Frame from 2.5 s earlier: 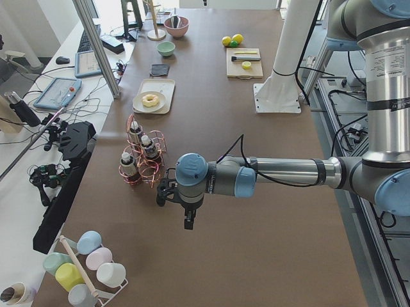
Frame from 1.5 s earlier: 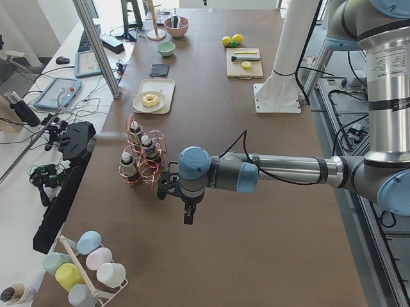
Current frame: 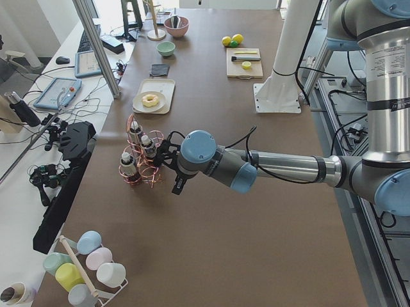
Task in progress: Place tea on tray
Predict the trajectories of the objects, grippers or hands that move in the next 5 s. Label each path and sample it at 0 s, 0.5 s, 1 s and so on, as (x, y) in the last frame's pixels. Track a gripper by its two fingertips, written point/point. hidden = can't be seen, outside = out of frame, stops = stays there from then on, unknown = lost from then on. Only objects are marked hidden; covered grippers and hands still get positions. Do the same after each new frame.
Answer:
robot's left gripper: (176, 186)/(186, 164) (166, 161)/(172, 139) (162, 154)/(167, 137) (160, 150)/(166, 136) (152, 145)/(158, 133) (145, 142)/(151, 131) (142, 144)/(148, 134) (142, 145)/(148, 135) (142, 145)/(146, 137) (142, 142)/(145, 137) (139, 138)/(142, 133)

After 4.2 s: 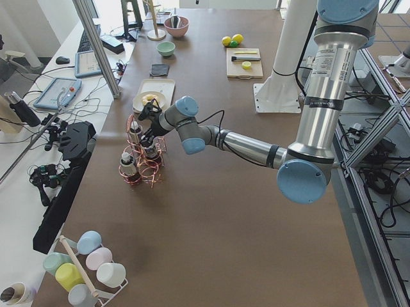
tea bottle with white cap: (151, 152) (150, 151) (150, 141) (151, 127) (153, 113) (167, 101) (185, 90) (197, 83) (200, 85) (201, 87) (201, 88)
robot's left gripper: (141, 144)/(146, 136) (141, 141)/(144, 136) (138, 134)/(140, 129) (134, 115)/(137, 109) (139, 96)/(143, 91) (159, 86)/(163, 83) (183, 70)/(186, 67) (194, 70)/(196, 67) (196, 72)/(199, 69) (197, 73)/(199, 70) (195, 68)/(201, 60)
robot's right gripper: (196, 6)/(194, 1) (196, 6)/(194, 1) (196, 6)/(194, 1) (196, 6)/(194, 1) (196, 6)/(193, 1) (194, 8)/(191, 3) (192, 12)/(188, 8) stops

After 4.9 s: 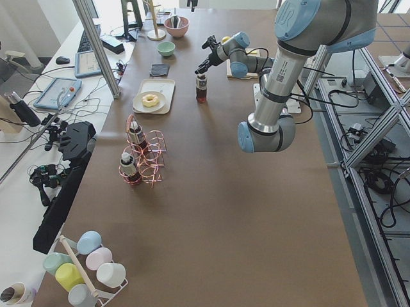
robot's left gripper: (196, 71)/(200, 65) (188, 69)/(194, 57) (187, 104)/(193, 91) (189, 136)/(197, 123) (185, 163)/(195, 148) (189, 177)/(199, 161) (191, 186)/(200, 171) stops
robot's right gripper: (192, 14)/(188, 9) (185, 17)/(181, 13) (186, 35)/(183, 31) (200, 50)/(197, 45) (199, 65)/(196, 56) (199, 72)/(197, 62) (197, 75)/(195, 66) (196, 78)/(194, 70) (197, 77)/(196, 70) (198, 77)/(196, 71) (198, 76)/(197, 73)

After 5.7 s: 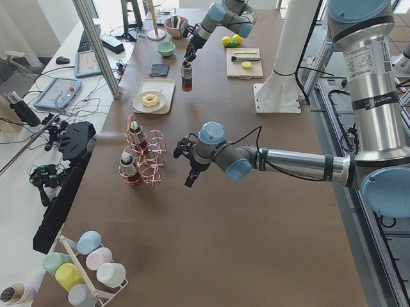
tea bottle with white cap: (186, 77) (171, 75) (156, 74) stops
robot's left gripper: (189, 185)/(198, 169) (189, 185)/(198, 169) (187, 184)/(196, 168) (185, 183)/(195, 167) (185, 183)/(195, 167) (185, 183)/(195, 167) (186, 184)/(196, 167) (183, 205)/(193, 185) (180, 227)/(191, 205) (193, 251)/(203, 226) (197, 257)/(206, 232)
robot's right gripper: (179, 63)/(179, 60) (157, 61)/(157, 58) (149, 63)/(150, 60) (149, 64)/(149, 61) (149, 66)/(151, 60) (145, 55)/(148, 47) (163, 36)/(165, 30) (190, 18)/(190, 11) (205, 7)/(204, 1) (214, 5)/(214, 1) (214, 5)/(214, 1)

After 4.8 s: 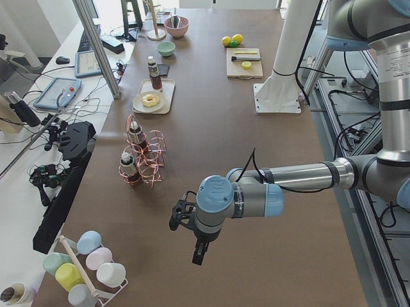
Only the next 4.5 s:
robot's left gripper: (199, 259)/(207, 234) (193, 248)/(201, 225) (199, 247)/(206, 223) stops

